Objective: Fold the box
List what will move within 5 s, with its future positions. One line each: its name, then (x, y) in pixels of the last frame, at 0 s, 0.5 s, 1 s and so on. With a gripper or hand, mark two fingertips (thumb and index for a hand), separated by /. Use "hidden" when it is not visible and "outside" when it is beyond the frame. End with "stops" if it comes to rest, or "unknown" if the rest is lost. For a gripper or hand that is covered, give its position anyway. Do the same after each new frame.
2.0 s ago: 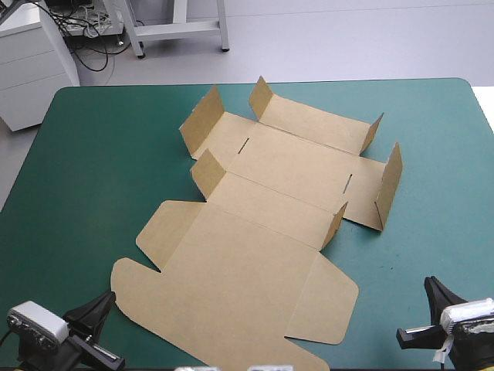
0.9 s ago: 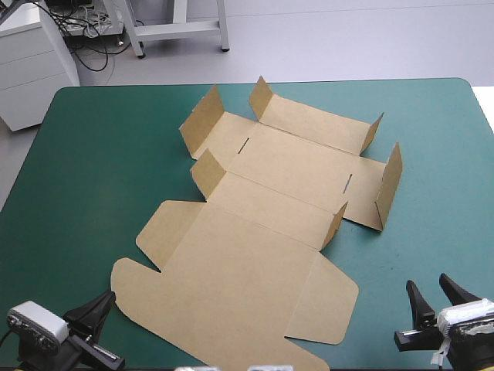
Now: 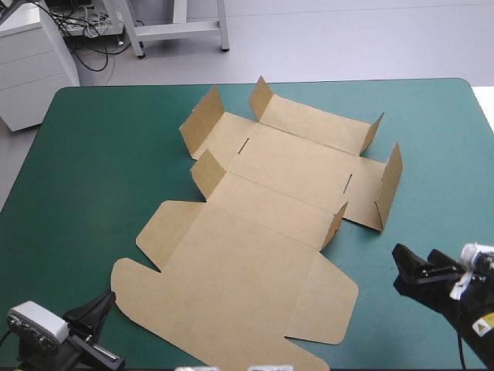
brown cardboard box: (259, 228) (259, 228) (259, 228) (257, 227) (263, 223) (271, 216) (260, 220) (259, 237) (261, 235) (261, 243) (261, 243)
right gripper: (398, 247)/(434, 252) (360, 212)/(371, 197) (331, 213)/(346, 204) (335, 222)/(341, 216) (333, 199)/(337, 196) (329, 159)/(333, 158) (300, 150)/(304, 148) (276, 159)/(277, 156) (268, 160)/(269, 157) (267, 160)/(269, 155) (282, 138)/(288, 127)

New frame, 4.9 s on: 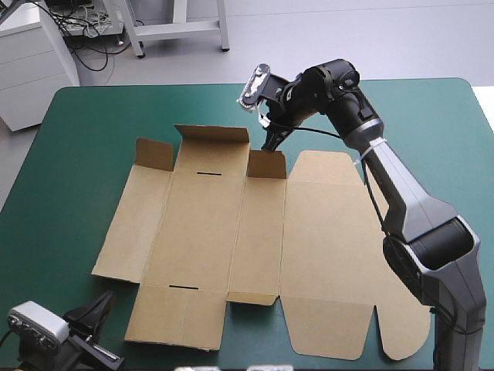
brown cardboard box: (261, 243) (261, 243) (261, 243) (261, 243) (261, 243) (261, 243) (261, 243) (261, 243) (261, 243) (264, 243) (289, 239)
left gripper: (110, 291)/(114, 294) (110, 291)/(114, 294) (107, 290)/(117, 296) (91, 283)/(118, 294) (52, 247)/(85, 254) (42, 211)/(61, 216) (75, 215)/(81, 216) (94, 232)/(92, 234) (113, 236)/(106, 241) (132, 238)/(124, 243) (161, 242)/(159, 244)
right gripper: (270, 138)/(276, 126) (327, 136)/(333, 132) (383, 179)/(387, 173) (407, 247)/(412, 236) (411, 276)/(415, 258) (408, 283)/(413, 268) (407, 284)/(412, 269) (405, 287)/(409, 271) stops

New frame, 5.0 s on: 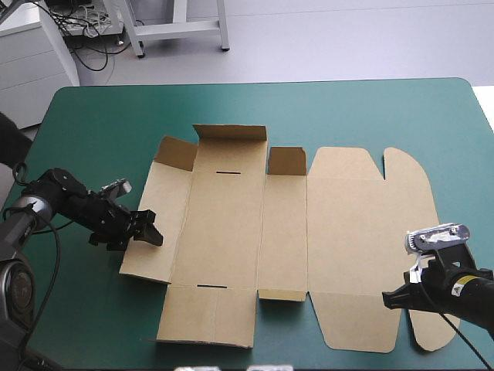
brown cardboard box: (289, 239) (293, 239) (284, 237) (272, 232) (274, 234) (283, 242) (284, 248) (283, 254) (281, 260) stops
left gripper: (161, 242)/(159, 244) (164, 238)/(162, 241) (155, 230)/(152, 234) (151, 193)/(148, 196) (177, 160)/(175, 162) (216, 146)/(216, 149) (227, 149)/(227, 152) (229, 157)/(229, 161) (230, 166)/(230, 170) (234, 166)/(234, 170) (238, 166)/(238, 169)
right gripper: (404, 290)/(408, 274) (404, 290)/(408, 274) (404, 290)/(408, 274) (404, 289)/(408, 274) (404, 288)/(408, 273) (404, 287)/(408, 272) (402, 284)/(406, 270) (399, 281)/(402, 268) (396, 278)/(398, 265) (395, 212)/(399, 201) (395, 144)/(400, 134)
passerby's hand: outside (68, 45)/(69, 57) (109, 32)/(108, 42) (165, 10)/(167, 15) outside outside outside outside outside outside outside

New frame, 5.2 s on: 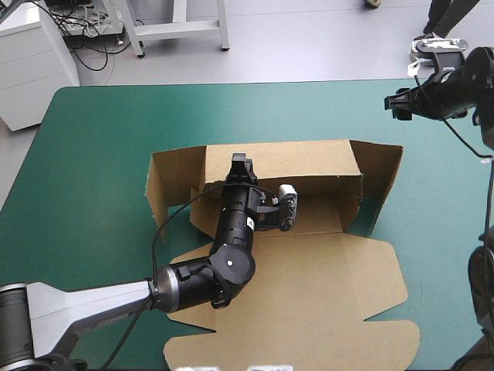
right gripper: (394, 114)/(400, 104) (382, 126)/(387, 118) (380, 145)/(384, 142) (378, 151)/(382, 147) (377, 156)/(380, 152) (375, 161)/(378, 156) (383, 146)/(386, 141) (383, 154)/(386, 149) (373, 192)/(375, 188) (362, 207)/(362, 203) (361, 204)/(361, 200)

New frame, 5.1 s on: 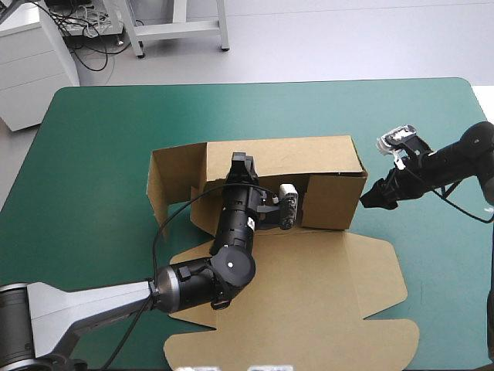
brown cardboard box: (283, 257) (283, 257) (283, 257) (282, 256) (277, 252) (277, 251) (282, 239) (286, 226) (286, 228) (288, 235) (289, 236)
left gripper: (241, 163)/(241, 167) (240, 163)/(240, 167) (240, 163)/(240, 167) (240, 163)/(240, 167) (242, 161)/(242, 167) (242, 152)/(240, 172) (260, 162)/(256, 185) (280, 179)/(275, 200) (280, 190)/(274, 211) (243, 181)/(236, 201) (164, 169)/(160, 180)
right gripper: (360, 203)/(360, 199) (356, 203)/(355, 199) (350, 203)/(349, 199) (330, 201)/(329, 196) (336, 186)/(341, 181) (337, 182)/(343, 179) (335, 166)/(340, 163) (333, 149)/(338, 147) (332, 149)/(337, 146) (332, 153)/(337, 150) (333, 154)/(337, 152)

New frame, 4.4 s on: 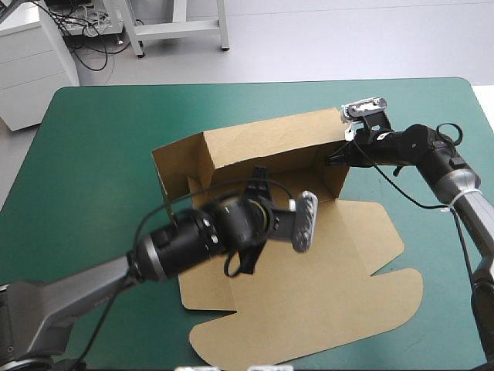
brown cardboard box: (288, 234) (289, 236) (289, 237) (289, 239) (288, 241) (277, 264) (278, 262) (279, 252) (282, 247) (282, 244) (282, 243)
left gripper: (262, 184)/(254, 206) (182, 172)/(178, 185) (103, 159)/(102, 165) (91, 162)/(91, 166) (94, 168)/(94, 171) (94, 168)/(94, 172) (96, 166)/(96, 170) (96, 166)/(96, 170) (96, 164)/(96, 168) stops
right gripper: (332, 152)/(337, 150) (333, 154)/(337, 151) (333, 155)/(338, 153) (341, 154)/(346, 153) (350, 153)/(355, 152) (333, 180)/(337, 178) (339, 178)/(343, 176) (331, 159)/(336, 158) (327, 156)/(335, 154) (326, 143)/(333, 141) (326, 136)/(332, 135)

